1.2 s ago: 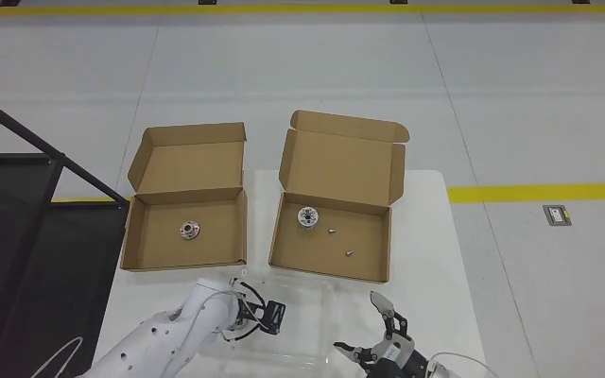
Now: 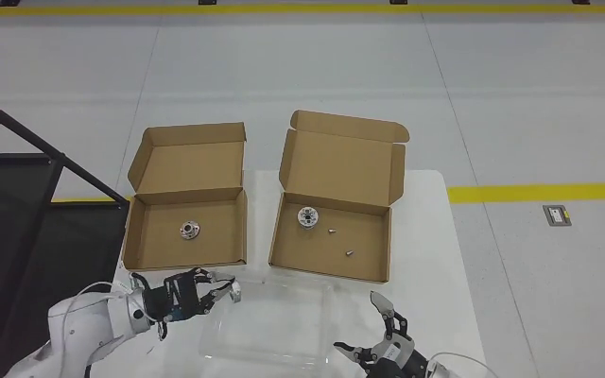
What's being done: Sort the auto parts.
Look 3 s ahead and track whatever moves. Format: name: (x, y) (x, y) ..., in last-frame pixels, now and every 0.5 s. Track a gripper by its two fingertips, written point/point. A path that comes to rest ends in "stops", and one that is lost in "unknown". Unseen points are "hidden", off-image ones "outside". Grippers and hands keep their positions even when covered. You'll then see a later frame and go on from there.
silver metal ring: (235, 291) (221, 260) (207, 230) (204, 224) (216, 220) (211, 210) (212, 211)
robot's left gripper: (237, 278)/(237, 279) (215, 231)/(215, 232) (206, 221)/(206, 222) (202, 219)/(203, 220) (209, 213)/(216, 217) (190, 197)/(230, 220) (170, 215)/(218, 236)

